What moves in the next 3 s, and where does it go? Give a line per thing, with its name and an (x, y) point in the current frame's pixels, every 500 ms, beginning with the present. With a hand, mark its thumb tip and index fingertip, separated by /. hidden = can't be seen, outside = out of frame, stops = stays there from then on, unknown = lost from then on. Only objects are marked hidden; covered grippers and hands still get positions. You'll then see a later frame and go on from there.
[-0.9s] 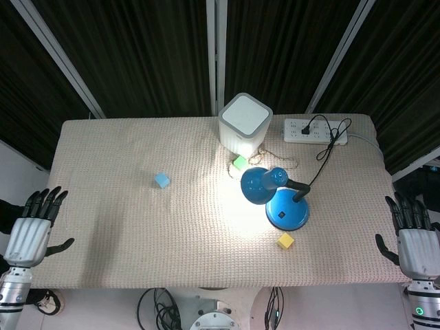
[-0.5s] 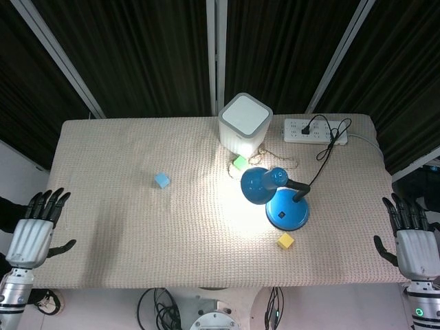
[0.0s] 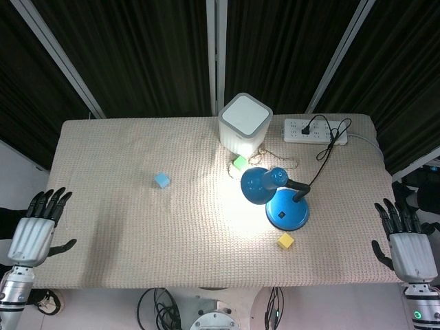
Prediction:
right robot hand: (373, 241)/(376, 204) (349, 237)/(338, 208) (323, 236)/(309, 211) (307, 235)/(292, 213) (301, 235)/(281, 214) stops

